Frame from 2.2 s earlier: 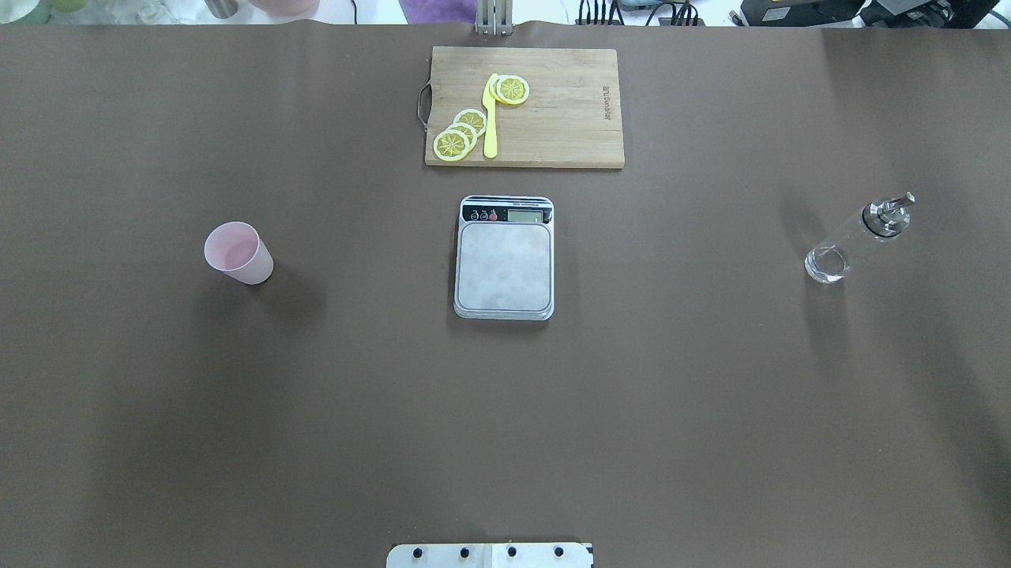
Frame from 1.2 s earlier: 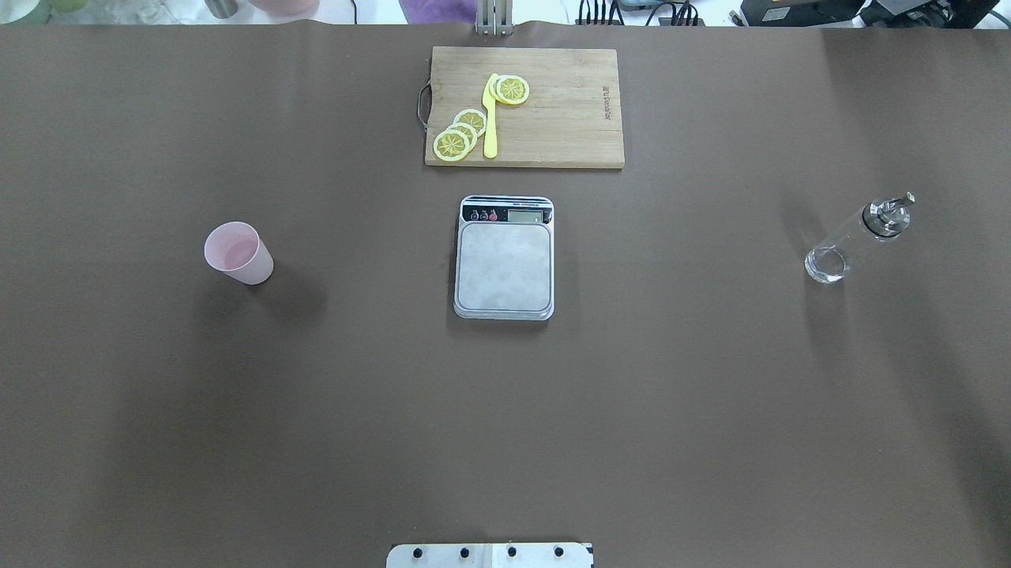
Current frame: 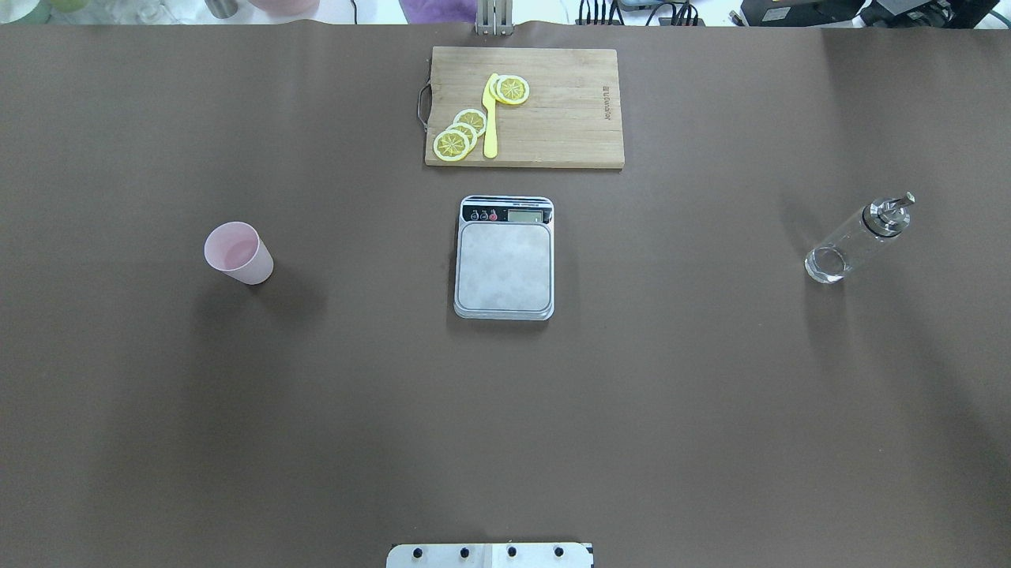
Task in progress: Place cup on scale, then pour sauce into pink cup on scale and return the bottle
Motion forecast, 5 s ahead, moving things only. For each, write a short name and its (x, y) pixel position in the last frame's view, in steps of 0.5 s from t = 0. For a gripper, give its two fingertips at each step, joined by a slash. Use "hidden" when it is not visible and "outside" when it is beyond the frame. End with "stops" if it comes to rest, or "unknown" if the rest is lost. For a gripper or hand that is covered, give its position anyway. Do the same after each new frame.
pink plastic cup: (238, 252) (238, 252) (238, 252) (238, 252) (238, 252) (238, 252) (239, 252) (243, 245) (277, 223) (355, 207) (449, 223)
left gripper: outside outside (76, 174)/(60, 170) (149, 199)/(134, 194) (199, 229)/(186, 225) (220, 241)/(208, 239) (225, 243)/(213, 243) (221, 237)/(215, 235) (255, 214)/(248, 213) (335, 194)/(329, 193) (436, 204)/(430, 202)

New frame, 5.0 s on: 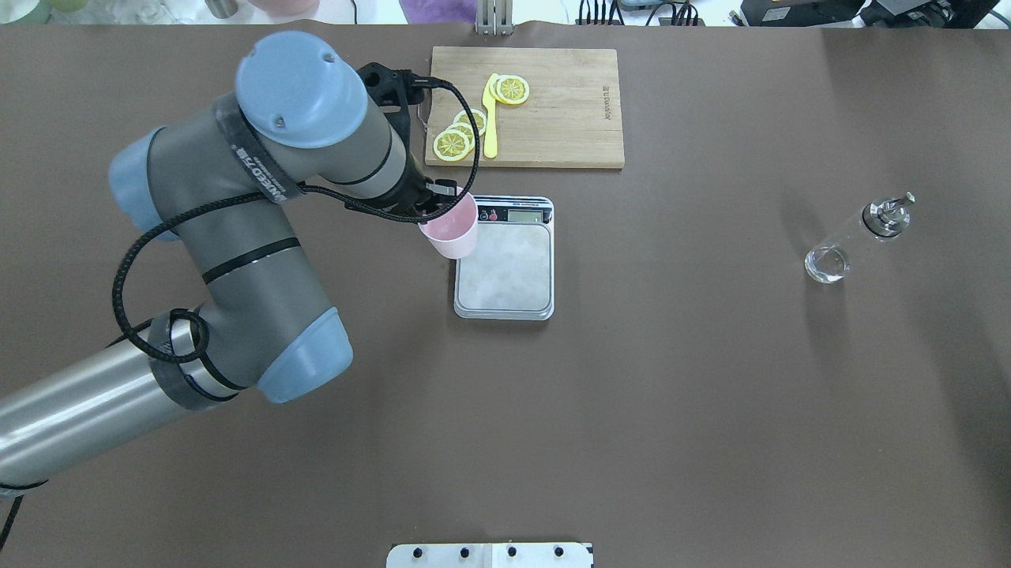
pink plastic cup: (449, 222) (472, 232) (495, 242) (514, 248) stops
left gripper: (436, 204)/(430, 202) (461, 214)/(455, 213) (486, 225)/(480, 223) (506, 231)/(499, 229) (516, 227)/(504, 224) (515, 217)/(493, 212) (477, 196)/(462, 190) (301, 157)/(290, 154) outside outside outside

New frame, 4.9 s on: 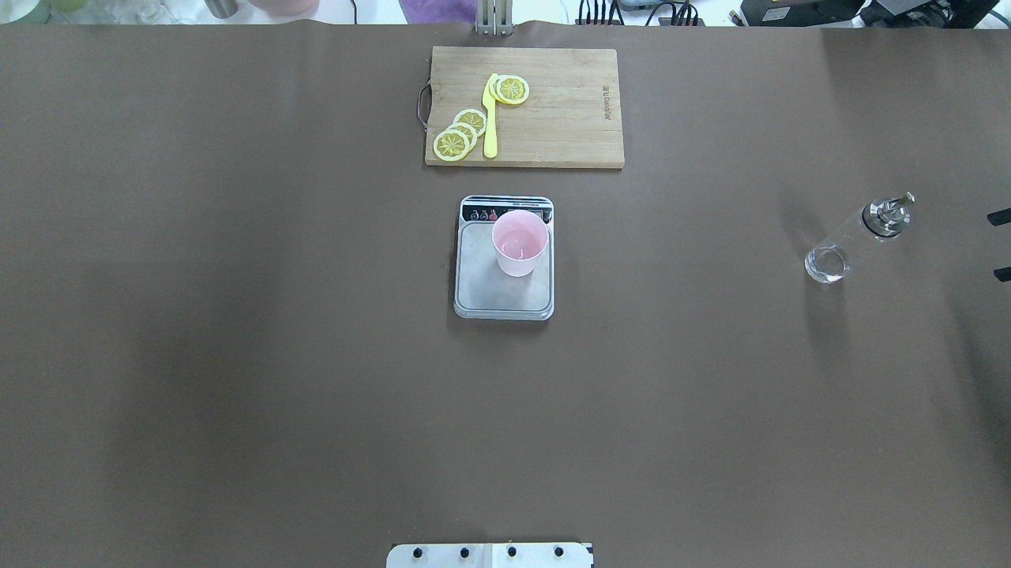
right gripper: (995, 275)/(989, 219) (978, 256)/(971, 202) (954, 254)/(948, 203) (918, 257)/(918, 207) (888, 267)/(900, 210) (873, 270)/(890, 211) (867, 268)/(886, 210) (864, 267)/(883, 208) (858, 264)/(877, 207) (857, 264)/(876, 208) (868, 273)/(885, 221)

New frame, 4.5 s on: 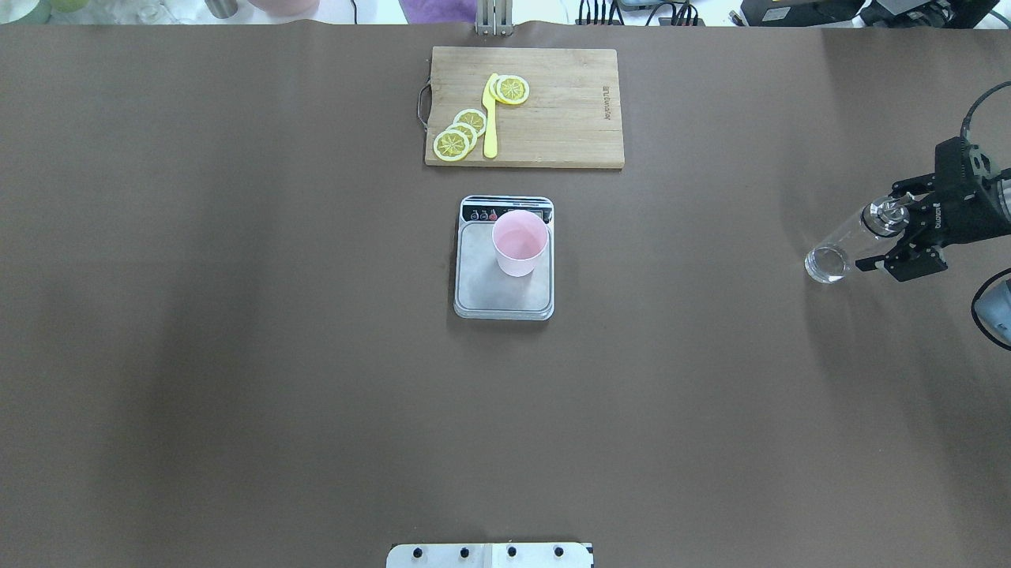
right gripper: (856, 263)/(875, 207) (867, 272)/(884, 220) (878, 280)/(893, 233) (932, 293)/(958, 255) (982, 292)/(1009, 260) (984, 278)/(1009, 259) (963, 280)/(998, 263) (939, 284)/(983, 269) (915, 289)/(966, 275) (889, 300)/(942, 285) (876, 297)/(934, 284)

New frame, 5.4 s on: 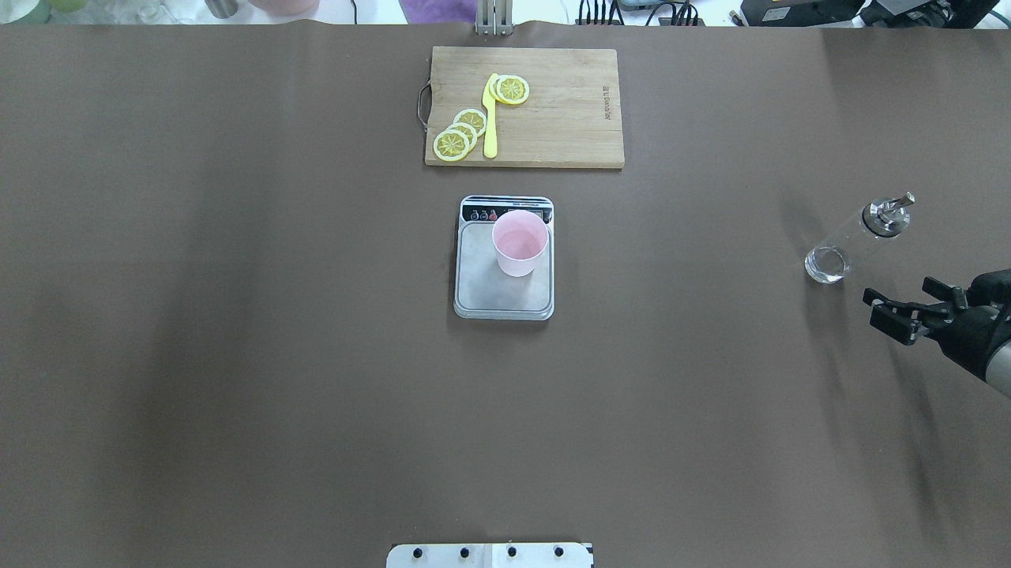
right gripper: (864, 293)/(924, 282) (843, 293)/(906, 282) (834, 290)/(897, 279) (831, 286)/(893, 274) (827, 281)/(889, 269) (824, 276)/(886, 264) (821, 266)/(883, 255) (814, 253)/(877, 242) (808, 244)/(866, 235) (811, 241)/(865, 235) (816, 239)/(864, 231)

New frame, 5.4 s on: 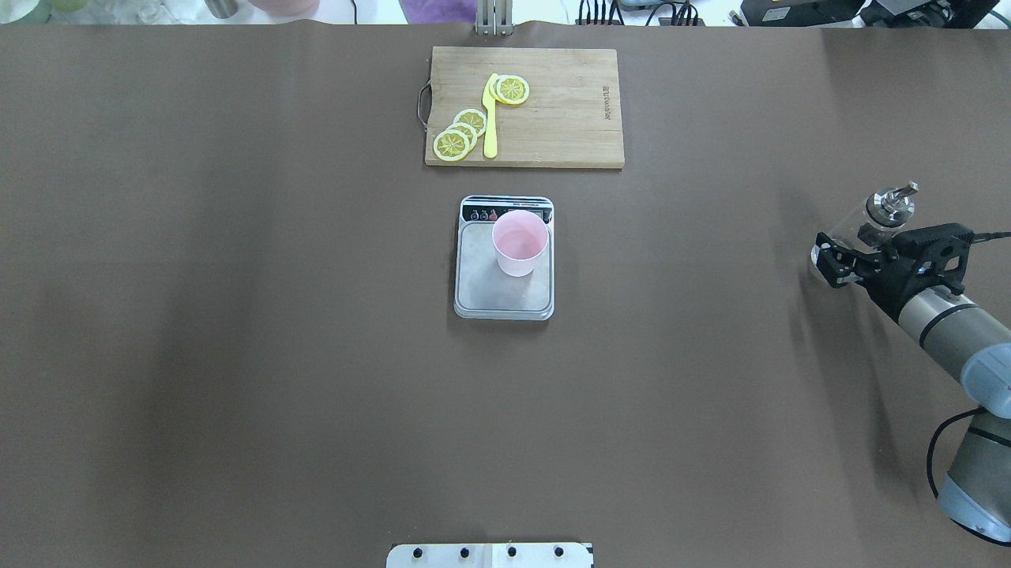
clear glass bottle with metal spout: (862, 229) (844, 206) (826, 183) (791, 164) (726, 172) (692, 191) (687, 202) (683, 213) (678, 220) (671, 220) (667, 221)
right gripper: (820, 237)/(862, 229) (805, 219)/(847, 207) (791, 202)/(831, 186) (761, 186)/(803, 168) (702, 191)/(748, 174) (671, 208)/(717, 189) (670, 216)/(715, 197) (669, 223)/(713, 204) (667, 230)/(711, 207) (665, 236)/(706, 205) (663, 240)/(703, 204)

